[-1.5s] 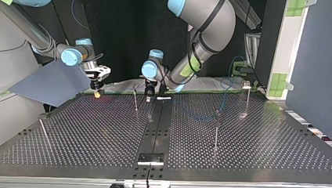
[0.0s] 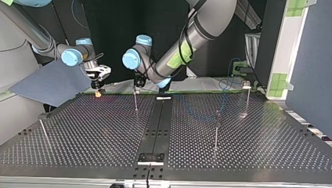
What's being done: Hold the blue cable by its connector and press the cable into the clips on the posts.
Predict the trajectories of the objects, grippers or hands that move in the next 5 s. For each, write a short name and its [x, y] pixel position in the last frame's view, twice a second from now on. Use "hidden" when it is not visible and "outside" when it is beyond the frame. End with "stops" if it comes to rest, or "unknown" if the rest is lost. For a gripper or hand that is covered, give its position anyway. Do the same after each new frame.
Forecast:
robot's left gripper: [139, 90] [138, 86] [138, 82] [138, 82] [139, 81] [137, 81] [139, 80] [144, 72] [151, 69] [162, 61] [173, 51]
robot's right gripper: [101, 92] [101, 92] [101, 92] [101, 92] [101, 92] [100, 91] [100, 91] [100, 91] [100, 90] [90, 93] [83, 99]

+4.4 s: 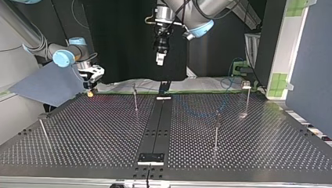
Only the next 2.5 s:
robot's left gripper: [160, 62] [171, 53] [176, 47] stops
robot's right gripper: [93, 92] [84, 99] stops

